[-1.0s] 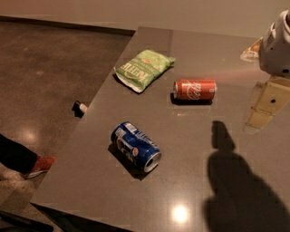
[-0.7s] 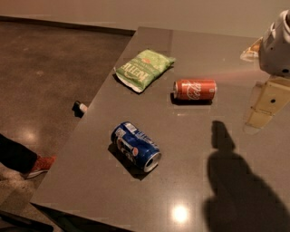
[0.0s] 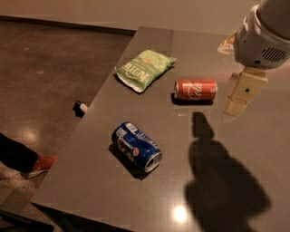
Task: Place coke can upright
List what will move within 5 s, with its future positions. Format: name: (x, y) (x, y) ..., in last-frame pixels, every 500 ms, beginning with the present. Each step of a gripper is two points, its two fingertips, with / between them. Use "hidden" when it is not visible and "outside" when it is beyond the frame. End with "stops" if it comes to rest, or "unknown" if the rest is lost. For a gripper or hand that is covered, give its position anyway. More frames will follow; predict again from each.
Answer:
red coke can: (195, 90) (195, 90) (195, 90) (195, 90) (195, 90) (195, 91) (198, 91) (201, 88) (204, 82) (202, 79) (200, 79)
robot gripper: (228, 119)/(220, 50) (208, 112)/(198, 52) (197, 109)/(188, 59) (195, 111)/(187, 66) (193, 113)/(186, 69) (188, 106)/(185, 78) (189, 101)/(187, 81) (191, 96)/(190, 77) (193, 86)/(193, 70) (192, 79)/(194, 65) (191, 75)/(195, 63)

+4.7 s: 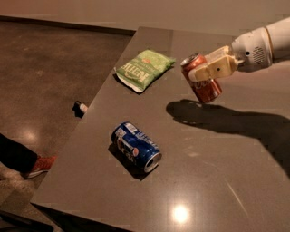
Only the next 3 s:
red coke can: (201, 78) (199, 79) (200, 80) (200, 81) (200, 83) stops
robot gripper: (191, 76)/(194, 63) (191, 74)/(195, 63) (192, 74)/(198, 65) (192, 76)/(199, 67) (192, 77)/(200, 68) (192, 79)/(202, 70) (192, 81)/(204, 70)

